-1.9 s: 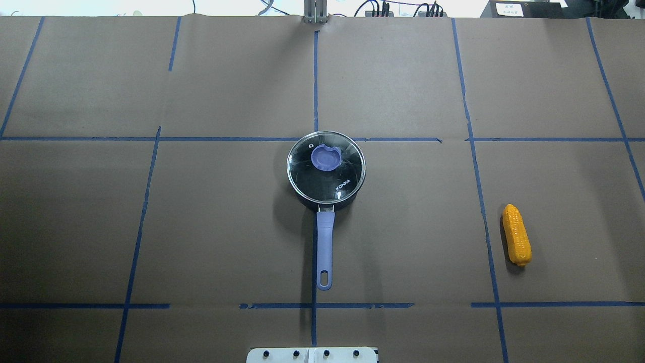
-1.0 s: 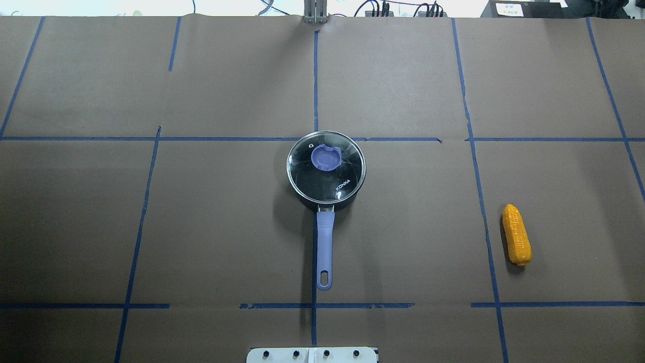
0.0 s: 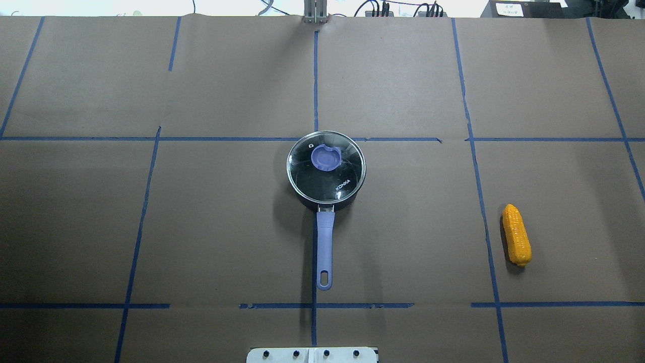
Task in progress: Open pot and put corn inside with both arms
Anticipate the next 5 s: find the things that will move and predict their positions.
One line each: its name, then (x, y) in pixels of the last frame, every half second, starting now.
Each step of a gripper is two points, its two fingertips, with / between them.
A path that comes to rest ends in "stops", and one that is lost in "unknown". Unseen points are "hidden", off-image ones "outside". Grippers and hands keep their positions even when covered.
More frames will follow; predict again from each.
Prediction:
robot's left gripper: outside outside outside/(20, 131) (96, 133)/(145, 135) (187, 134)/(236, 136) (269, 130)/(318, 133) (302, 152)/(346, 158) (307, 153)/(349, 158) (307, 154)/(348, 159) stops

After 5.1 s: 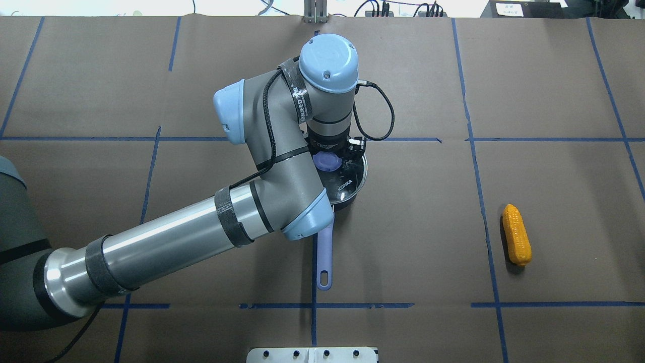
glass lid with blue knob: (328, 168) (326, 166) (272, 170) (212, 175) (208, 182) (207, 184) (204, 188) (202, 192) stops
robot's left gripper: (312, 159)/(344, 163) (311, 156)/(342, 160) (262, 155)/(292, 161) (197, 163)/(225, 171) (194, 173)/(220, 180) (190, 177)/(216, 183) (185, 182)/(211, 188) (184, 186)/(209, 192) (176, 186)/(209, 194) (166, 186)/(205, 196) (155, 183)/(196, 193)
robot's right gripper: outside outside outside outside outside (638, 134)/outside (617, 133)/outside (610, 132)/outside (593, 133)/(633, 132) (561, 142)/(602, 141) (517, 179)/(556, 180)

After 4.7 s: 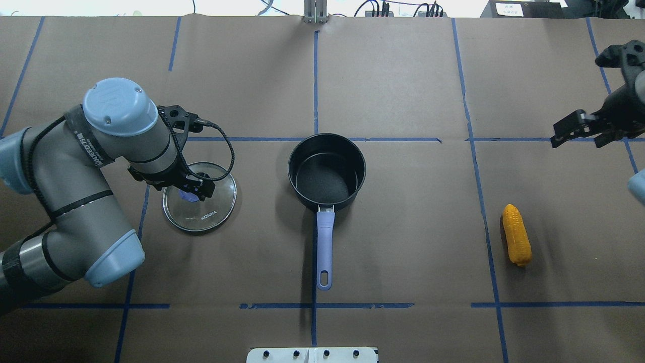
yellow corn cob: (517, 235) (517, 235) (517, 235) (517, 235) (512, 231) (493, 208) (447, 171) (387, 140) (362, 155) (336, 170) (328, 176)
robot's left gripper: (160, 186)/(200, 196) (154, 181)/(196, 190) (151, 176)/(193, 185) (148, 171)/(191, 180) (147, 169)/(190, 178) (142, 164)/(185, 174) (105, 143)/(146, 158) (66, 135)/(106, 152) (49, 133)/(90, 151) (40, 129)/(80, 147) (27, 124)/(68, 144)
robot's right gripper: (539, 152)/(580, 153) (508, 194)/(546, 196) (499, 226)/(537, 227) (498, 236)/(535, 238) (503, 236)/(519, 237) (492, 213)/(507, 214) (428, 165)/(444, 166) (357, 139)/(374, 141) (322, 157)/(339, 159) (319, 164)/(336, 166) (305, 164)/(343, 167)

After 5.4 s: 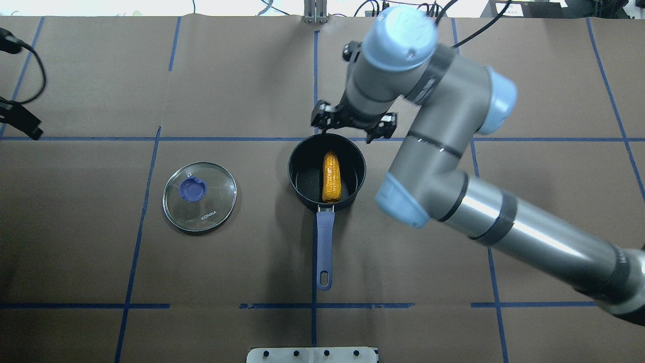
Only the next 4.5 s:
robot's left gripper: outside/(33, 134) outside outside outside outside outside stops
robot's right gripper: (324, 135)/(365, 141) (416, 96)/(456, 99) (523, 87)/(560, 85) (625, 93)/outside outside outside outside outside stops

